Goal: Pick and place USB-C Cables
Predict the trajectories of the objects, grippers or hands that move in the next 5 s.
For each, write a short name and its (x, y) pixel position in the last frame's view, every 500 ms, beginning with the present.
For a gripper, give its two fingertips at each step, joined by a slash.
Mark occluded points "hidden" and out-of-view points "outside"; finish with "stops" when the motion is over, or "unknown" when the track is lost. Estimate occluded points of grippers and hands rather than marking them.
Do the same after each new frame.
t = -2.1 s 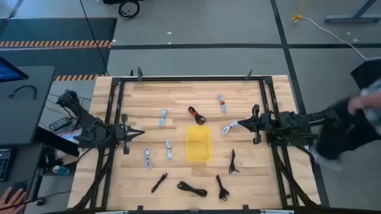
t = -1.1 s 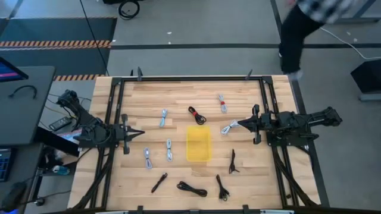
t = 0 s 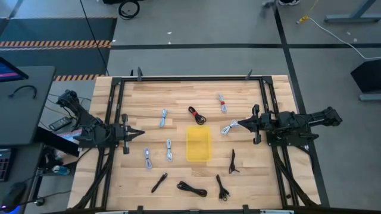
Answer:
robot's left gripper: (145, 132)/(145, 132) (137, 108)/(137, 108) (138, 108)/(138, 108) (135, 106)/(135, 106) (128, 98)/(129, 100) stops
robot's right gripper: (237, 122)/(237, 121) (240, 118)/(240, 118) (262, 99)/(261, 98) (270, 95)/(269, 94) (263, 85)/(263, 84) (237, 112)/(240, 108) (232, 133)/(234, 128) (231, 130)/(231, 125) (229, 129)/(228, 124) (228, 129)/(228, 122) (230, 132)/(229, 125)

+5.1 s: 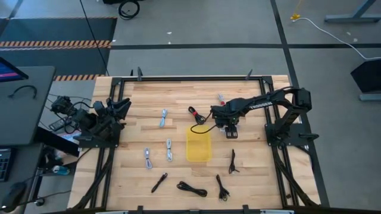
white coiled cable: (230, 127) (228, 123) (214, 123) (198, 123) (196, 141) (200, 144) stops
robot's right gripper: (228, 130)/(228, 123) (230, 129)/(230, 128) (212, 116)/(213, 115) (198, 124)/(199, 123) (196, 141)/(197, 140) (201, 143)/(202, 143) (203, 141)/(204, 141) (203, 141)/(204, 140) (204, 143)/(206, 143) (199, 143)/(202, 142) (198, 144)/(202, 143)

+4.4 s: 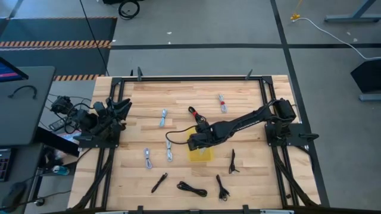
light blue coiled cable: (163, 118) (163, 118) (163, 118) (163, 118) (163, 118) (163, 118) (163, 118) (163, 118) (165, 118) (171, 120) (186, 129)
robot's left gripper: (130, 99)/(132, 103) (130, 99)/(132, 103) (130, 99)/(132, 103) (135, 104)/(138, 107) (146, 113)/(149, 119) (150, 112)/(156, 117) (159, 110)/(165, 114) (160, 117)/(166, 121) (166, 119)/(169, 121) (177, 118)/(178, 118) (186, 128)/(185, 129)
robot's right gripper: (199, 143)/(202, 142) (198, 143)/(201, 142) (197, 144)/(202, 142) (174, 136)/(178, 133) (172, 105)/(174, 99) (194, 93)/(194, 86) (221, 84)/(220, 76) (231, 82)/(231, 74) (231, 83)/(230, 75) (231, 79)/(231, 73) (235, 77)/(235, 70)

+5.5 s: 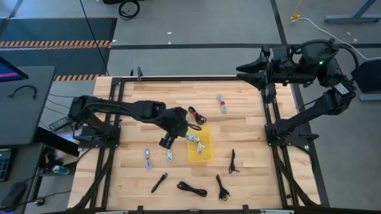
light blue coiled cable: (186, 136) (193, 139) (198, 141) (201, 142) hidden hidden hidden (200, 142) stops
robot's left gripper: (185, 134)/(184, 135) (196, 136)/(195, 136) (200, 137)/(200, 137) (201, 138)/(200, 139) (200, 141)/(199, 141) (199, 142)/(198, 143) (202, 140)/(199, 143) (215, 122)/(212, 130) (190, 104)/(192, 113) (171, 96)/(176, 104) (160, 95)/(166, 103)
robot's right gripper: (237, 76)/(237, 70) (237, 76)/(236, 70) (237, 76)/(236, 71) (237, 76)/(236, 71) (236, 79)/(236, 73) (236, 80)/(236, 74) (236, 81)/(235, 75) (236, 81)/(236, 75) (248, 75)/(252, 71) (245, 87)/(251, 82) (224, 104)/(229, 100)

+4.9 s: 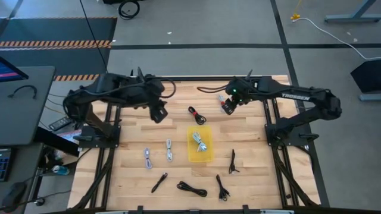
grey cable with red tie: (223, 104) (223, 104) (223, 104) (223, 104) (220, 107) (213, 115) (206, 124) (202, 128) hidden hidden hidden
robot's right gripper: (225, 104)/(231, 99) (224, 106)/(231, 102) (220, 109)/(226, 105) (221, 109)/(226, 106) (223, 110)/(223, 110) (219, 111)/(219, 111) (206, 126)/(206, 126) (207, 139)/(207, 139) (206, 147)/(207, 147) stops

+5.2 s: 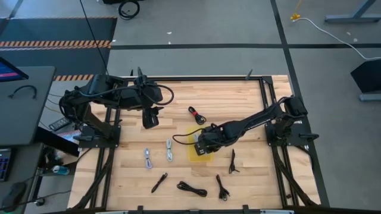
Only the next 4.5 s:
robot's right gripper: (205, 151)/(206, 151) (206, 153)/(206, 153) (207, 148)/(207, 148) (208, 148)/(208, 148) (205, 149)/(207, 149) (204, 150)/(206, 149) (202, 153)/(206, 151) (204, 154)/(208, 152) (206, 152)/(210, 150) (187, 146)/(189, 144)

